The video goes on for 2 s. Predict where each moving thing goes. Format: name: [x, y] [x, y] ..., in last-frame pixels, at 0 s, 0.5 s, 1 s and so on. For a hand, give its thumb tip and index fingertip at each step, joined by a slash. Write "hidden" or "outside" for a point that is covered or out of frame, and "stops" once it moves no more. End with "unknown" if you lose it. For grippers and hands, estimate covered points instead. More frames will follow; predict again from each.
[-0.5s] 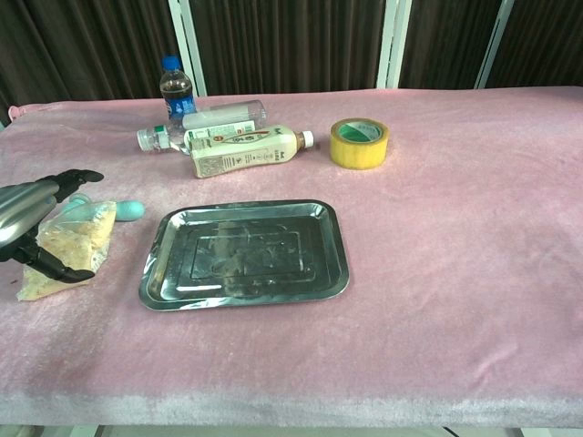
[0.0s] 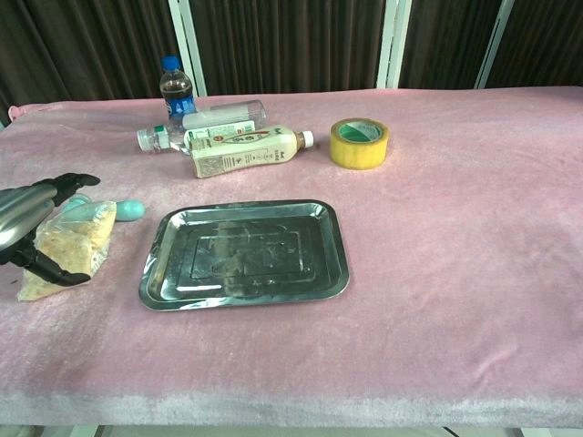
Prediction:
clear bag of yellow snacks: [69, 248] [61, 239] [82, 181] [182, 204] [200, 224]
robot hand: [89, 278]/[99, 181] [66, 269]/[77, 193] [70, 218]/[78, 138] [169, 204]/[171, 115] [73, 217]/[80, 115]

